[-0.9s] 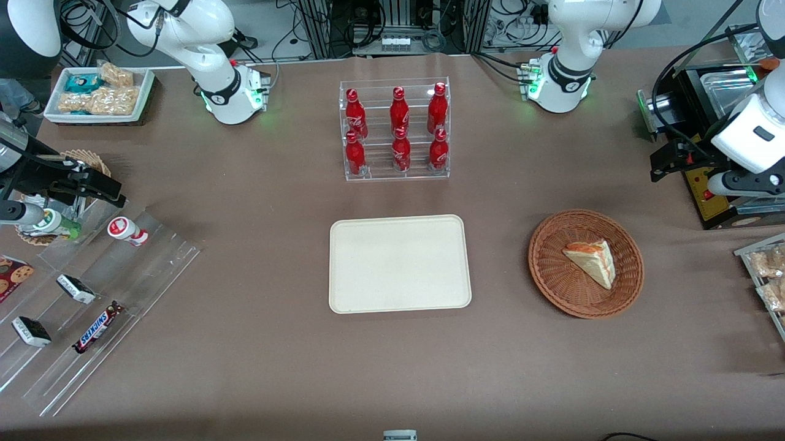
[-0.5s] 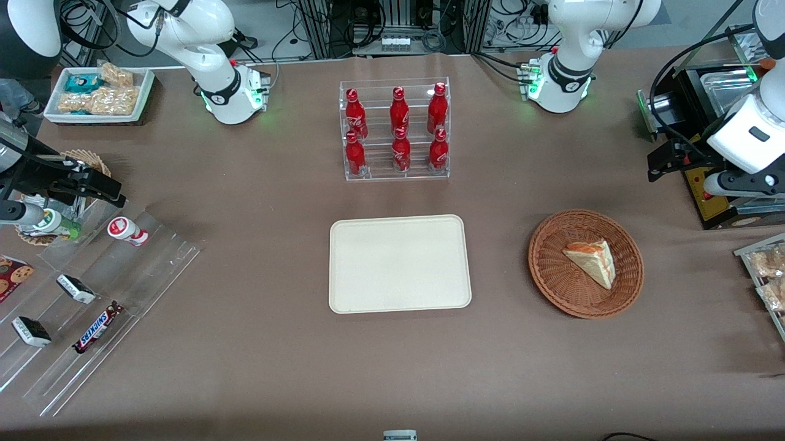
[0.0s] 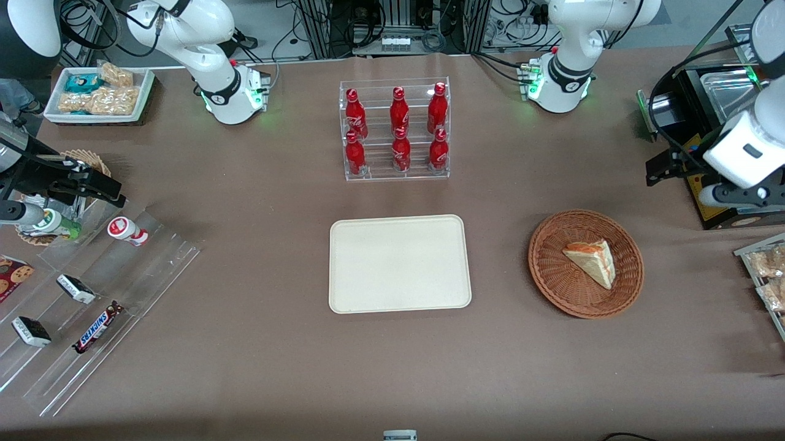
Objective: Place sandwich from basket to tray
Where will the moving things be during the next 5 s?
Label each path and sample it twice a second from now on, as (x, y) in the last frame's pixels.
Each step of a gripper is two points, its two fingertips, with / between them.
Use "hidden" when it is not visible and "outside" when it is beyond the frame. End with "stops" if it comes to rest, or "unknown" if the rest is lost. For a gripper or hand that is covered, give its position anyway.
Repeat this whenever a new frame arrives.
triangular sandwich: (592, 261) (592, 261) (592, 261) (592, 261) (591, 263) (571, 268) (505, 272) (435, 270) (404, 267) stops
gripper: (650, 182)/(700, 183) (622, 225)/(664, 223) (608, 252)/(638, 235) (600, 260)/(615, 234) (597, 270)/(604, 251) (591, 266)/(593, 260) (505, 266)/(509, 262) (427, 264)/(431, 263) (401, 261)/(407, 261) (390, 259)/(420, 254) (469, 254)/(510, 243)

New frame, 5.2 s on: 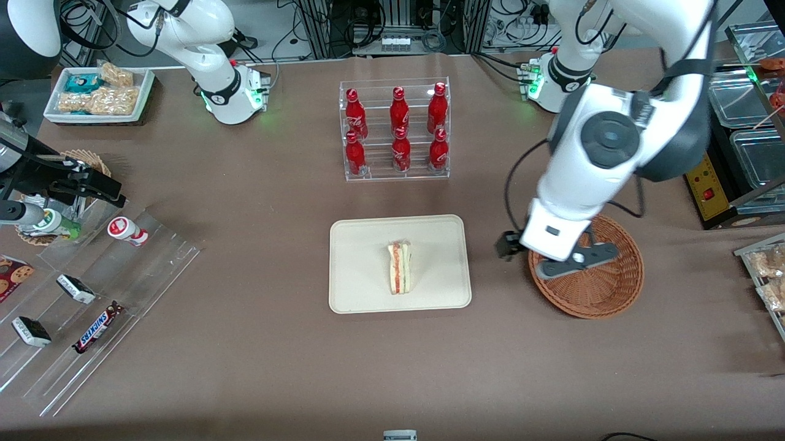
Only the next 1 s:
gripper: (507, 257)/(548, 245) (596, 239)/(640, 231) (628, 205)/(676, 200)

